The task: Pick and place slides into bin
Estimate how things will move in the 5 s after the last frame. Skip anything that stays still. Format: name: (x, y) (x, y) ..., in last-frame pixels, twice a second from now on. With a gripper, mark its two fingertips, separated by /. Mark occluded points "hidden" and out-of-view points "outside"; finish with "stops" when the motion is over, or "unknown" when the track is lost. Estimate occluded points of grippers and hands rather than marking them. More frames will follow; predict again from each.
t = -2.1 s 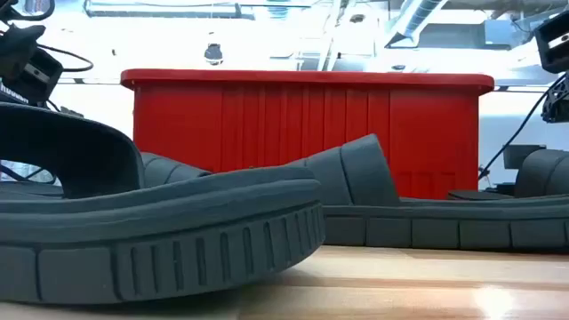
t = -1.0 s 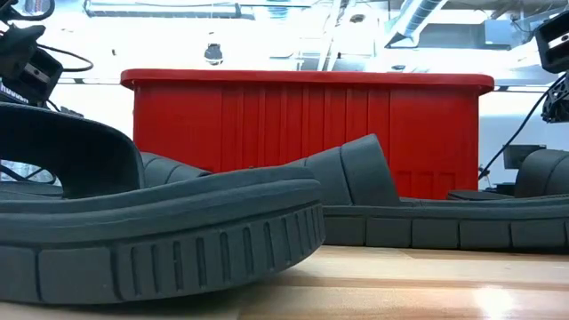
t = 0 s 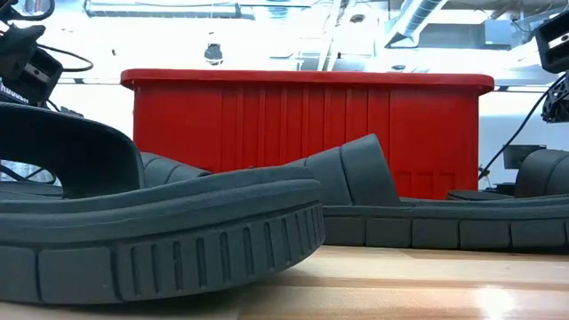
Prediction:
robot's left gripper: (37, 26)/outside outside outside outside outside (54, 77)/(40, 72) (31, 151)/(26, 147) (12, 163)/(13, 159) (20, 160)/(25, 157) (15, 166)/(20, 165) (7, 187)/(12, 189)

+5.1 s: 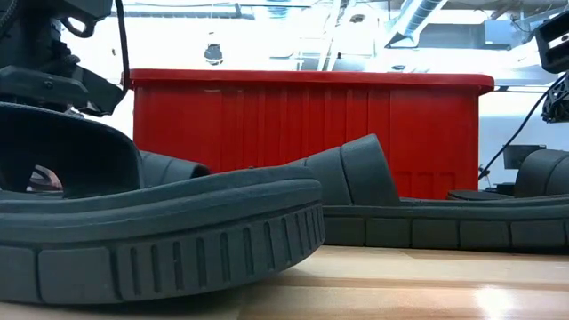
black slide sandal: (127, 196) (129, 199) (128, 197) (125, 194) (124, 193) (114, 174) (112, 108) (179, 24) (227, 2) (229, 11) (231, 20)
robot's left gripper: (4, 187)/(9, 189) (17, 164)/(22, 168) (26, 190)/(33, 192) (17, 214)/(22, 216) (27, 193)/(27, 193) (31, 124)/(31, 124) (52, 45)/(52, 45) outside outside outside outside

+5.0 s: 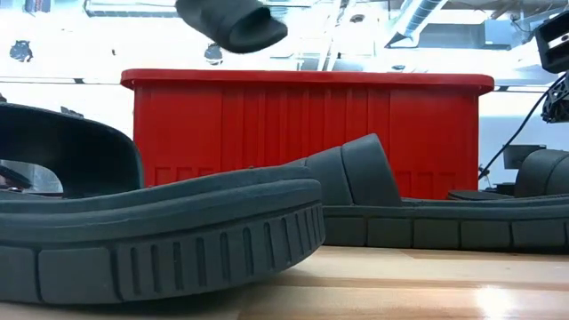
black slide sandal: (231, 20) (246, 44) (244, 73) hidden hidden hidden hidden hidden hidden hidden hidden
robot's left gripper: outside (209, 16)/(209, 16) (224, 57)/(224, 57) (219, 83)/(219, 83) (208, 100)/(208, 100) (219, 119)/(219, 119) (221, 131)/(221, 131) (229, 131)/(229, 131) (223, 139)/(223, 139) (227, 139)/(227, 139) (232, 136)/(227, 139)

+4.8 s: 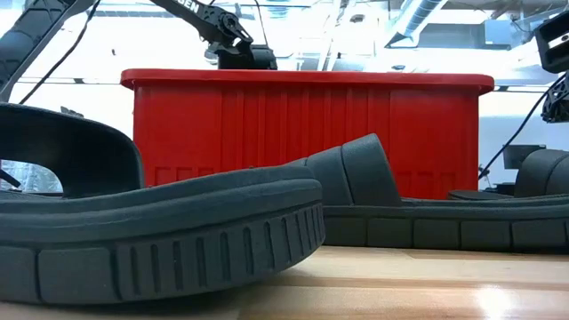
robot's left gripper: (230, 138)/(228, 139) (231, 136)/(227, 139) (225, 105)/(221, 109) (221, 35)/(221, 35) (171, 3)/outside (132, 21)/(119, 16) (41, 19)/(8, 5) outside outside outside outside

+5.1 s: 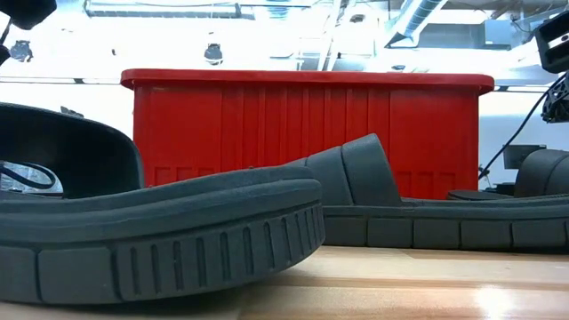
black slide sandal: (120, 215) (120, 215) (120, 215) (120, 202) (124, 165) (131, 171) (127, 157) (118, 124) (108, 91) hidden hidden

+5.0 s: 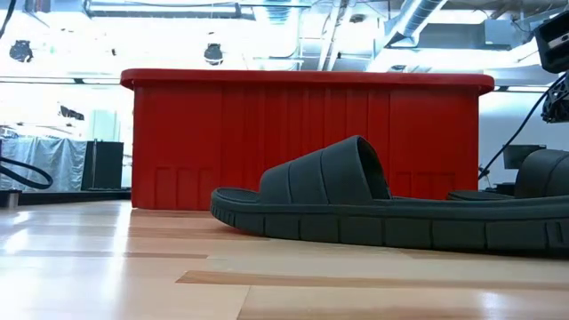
robot's left gripper: outside outside (254, 28)/(254, 28) (268, 87)/(268, 87) (258, 114)/(258, 114) (263, 128)/(263, 128) (264, 150)/(264, 150) (260, 156)/(260, 156) (253, 159)/(253, 159) stops

